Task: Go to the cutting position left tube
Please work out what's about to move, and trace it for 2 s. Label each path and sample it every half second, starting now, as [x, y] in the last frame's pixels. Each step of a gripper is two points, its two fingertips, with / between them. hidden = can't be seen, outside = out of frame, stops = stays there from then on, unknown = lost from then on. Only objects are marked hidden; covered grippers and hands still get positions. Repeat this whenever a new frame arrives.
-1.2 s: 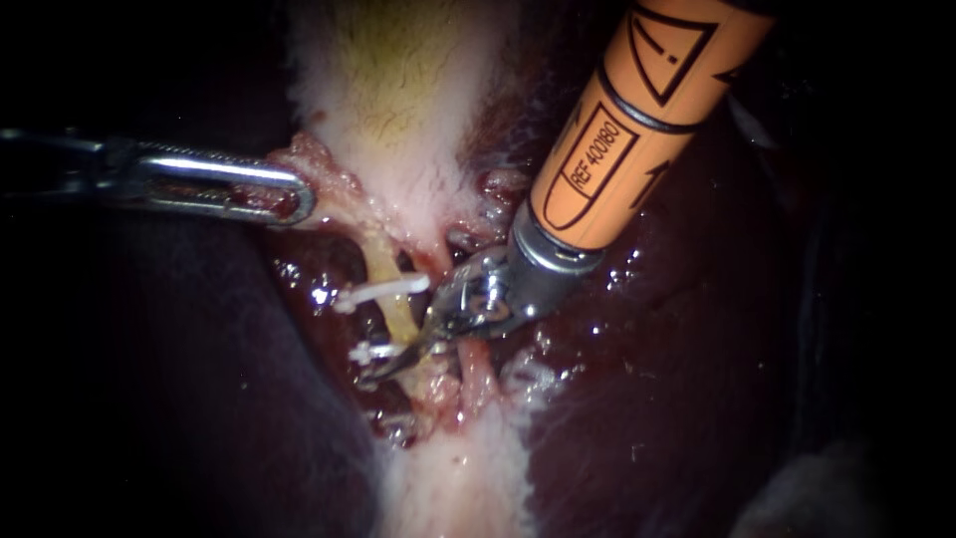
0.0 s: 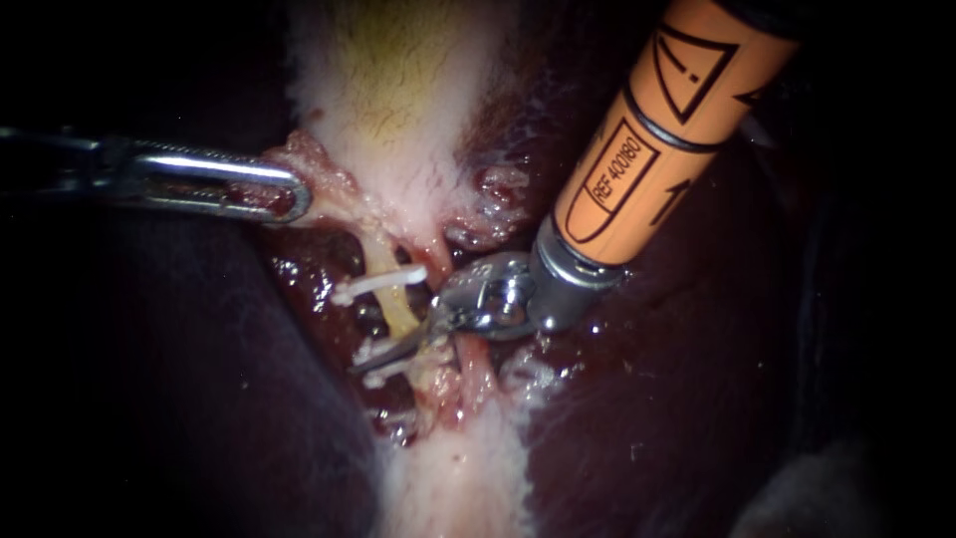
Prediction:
yellowish tube with white clips: [396, 311] [391, 314] [378, 319] [357, 314] [356, 311]
right gripper: [350, 372]/[370, 327] [359, 369]/[370, 312] [345, 389]/[335, 323] [291, 378]/[285, 317] [278, 369]/[271, 310]

